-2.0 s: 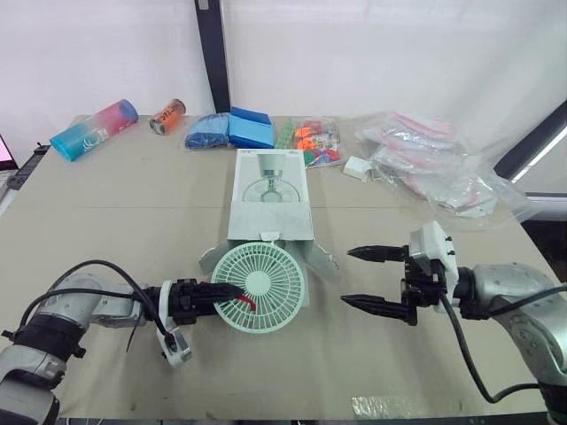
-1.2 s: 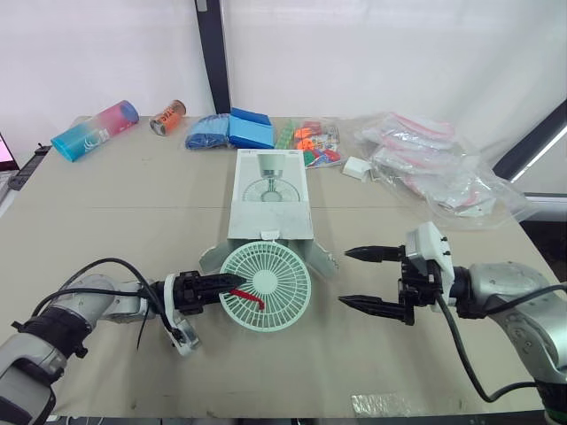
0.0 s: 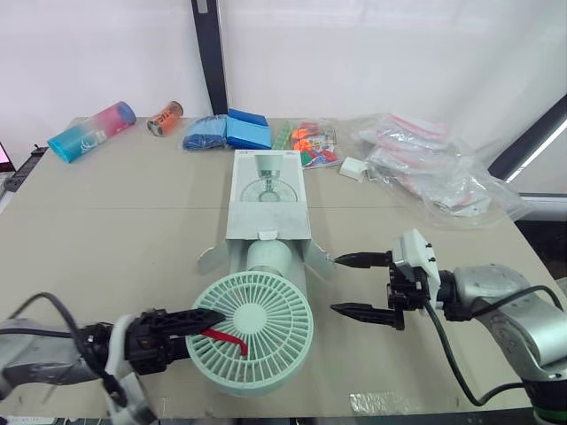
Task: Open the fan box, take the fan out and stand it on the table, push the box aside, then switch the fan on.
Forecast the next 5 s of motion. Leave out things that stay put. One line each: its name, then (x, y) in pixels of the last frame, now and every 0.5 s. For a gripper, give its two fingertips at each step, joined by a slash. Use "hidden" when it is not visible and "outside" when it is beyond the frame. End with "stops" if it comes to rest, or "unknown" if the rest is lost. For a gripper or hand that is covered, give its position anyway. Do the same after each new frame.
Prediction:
mint green desk fan: (253, 319) (226, 321) (201, 262) (175, 258) (125, 219) (86, 195) (76, 196) (81, 200) (79, 202) stops
left gripper: (225, 317)/(225, 340) (194, 305)/(197, 352) (164, 248)/(190, 281) (120, 245)/(163, 274) (71, 207)/(112, 233) (34, 181)/(72, 204) (27, 177)/(71, 203) (32, 176)/(83, 208) (23, 168)/(75, 196) (13, 153)/(69, 171) (21, 132)/(74, 146)
right gripper: (333, 260)/(330, 306) (322, 256)/(322, 305) (308, 244)/(313, 293) (293, 233)/(301, 283) (281, 212)/(281, 257) (272, 198)/(267, 240) (270, 196)/(264, 237) (270, 199)/(265, 240) (269, 202)/(266, 244) (267, 207)/(265, 250) (267, 210)/(266, 253)

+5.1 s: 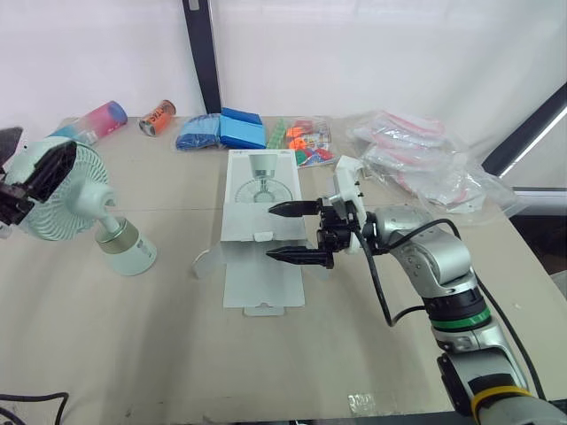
white cardboard fan box: (265, 221) (265, 221) (265, 221) (265, 221) (265, 221) (267, 220) (286, 222) (305, 224) (356, 232) (403, 246) (407, 250)
left gripper: (23, 127)/(75, 141) (92, 166)/(133, 192) (196, 261)/(214, 305) (209, 296)/(221, 340) (212, 282)/(229, 322) (205, 283)/(222, 322) (206, 277)/(225, 314) (208, 271)/(228, 306) (220, 258)/(239, 294) (238, 254)/(251, 294) (242, 261)/(251, 305)
right gripper: (268, 210)/(266, 253) (285, 207)/(277, 247) (313, 203)/(295, 238) (329, 227)/(306, 256) (322, 230)/(297, 251) (303, 230)/(297, 236) (324, 231)/(318, 236) (344, 231)/(340, 236) (397, 245)/(392, 249) (451, 267)/(438, 273) (481, 270)/(449, 286)

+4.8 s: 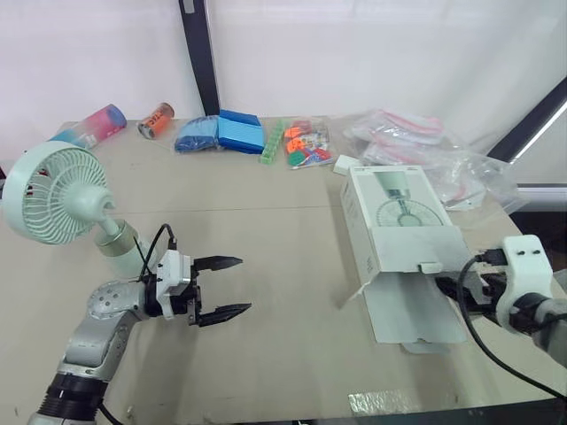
mint green desk fan: (76, 204) (76, 204) (76, 204) (76, 204) (76, 204) (76, 204) (76, 204) (71, 204) (75, 200) (129, 188) (187, 180)
left gripper: (243, 260)/(252, 305) (238, 263)/(247, 305) (218, 271)/(232, 310) (169, 286)/(195, 320) (81, 272)/(123, 295) (19, 245)/(72, 261) (0, 226)/(51, 236) (11, 214)/(53, 218) (28, 205)/(59, 208) (85, 187)/(114, 193) (147, 173)/(176, 182)
right gripper: (461, 271)/(435, 279) (467, 253)/(432, 280) (318, 195)/(301, 233) (274, 208)/(264, 249) (256, 213)/(247, 253) (246, 193)/(234, 232) (247, 193)/(234, 232) (247, 196)/(235, 236) (249, 196)/(235, 235) (248, 187)/(227, 219) (247, 179)/(221, 206)

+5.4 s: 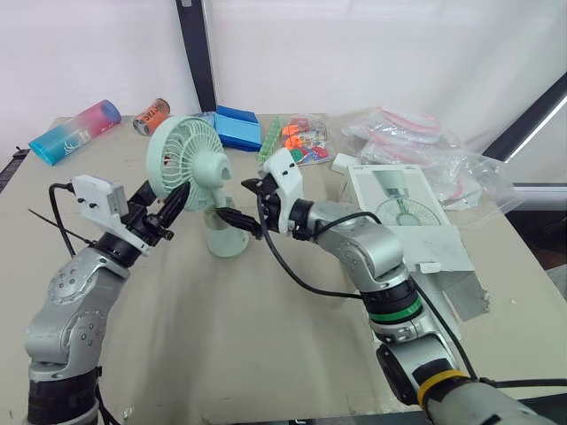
mint green desk fan: (199, 182) (209, 183) (214, 184) (215, 184) (214, 186) (217, 185) (221, 196) (228, 228) (238, 243) (249, 243) (253, 245)
left gripper: (161, 174)/(189, 182) (172, 175)/(199, 184) (177, 175)/(205, 185) (179, 175)/(206, 185) (173, 182)/(209, 199) (133, 172)/(167, 191) (139, 197)/(169, 213) (185, 237)/(197, 246) (218, 269)/(220, 274) (226, 280)/(228, 283) (245, 275)/(247, 279)
right gripper: (241, 183)/(215, 211) (237, 184)/(212, 208) (236, 187)/(220, 201) (233, 190)/(224, 198) (231, 192)/(223, 199) (234, 191)/(227, 199) (239, 201)/(233, 210) (244, 232)/(241, 241) (254, 246)/(251, 256) (264, 250)/(261, 260) (268, 253)/(265, 264)

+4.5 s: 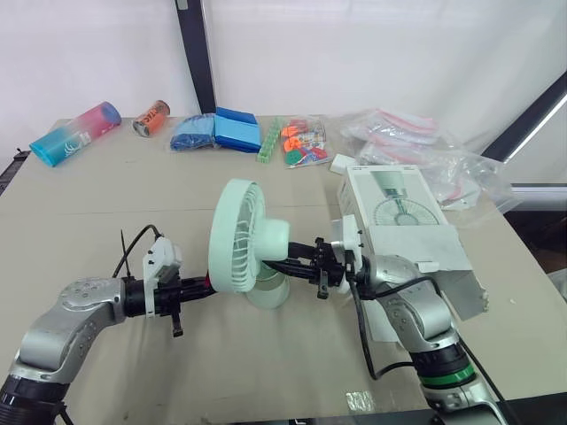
mint green desk fan: (249, 243) (253, 245) (255, 243) (256, 242) (256, 242) (256, 242) (257, 241) (252, 228) (224, 204) (213, 197) (216, 200)
left gripper: (226, 280)/(228, 283) (245, 275)/(247, 279) (253, 268)/(255, 272) (254, 271)/(256, 274) (254, 272)/(256, 275) (254, 272)/(256, 275) (249, 268)/(251, 272) (189, 249)/(197, 265) (167, 261)/(187, 279) (162, 263)/(188, 282) (174, 250)/(199, 271)
right gripper: (264, 250)/(261, 260) (268, 253)/(265, 264) (268, 251)/(266, 262) (269, 250)/(266, 261) (269, 250)/(267, 260) (269, 250)/(267, 260) (269, 249)/(267, 259) (268, 235)/(265, 245) (242, 212)/(237, 221) (232, 201)/(221, 224) (247, 199)/(233, 237)

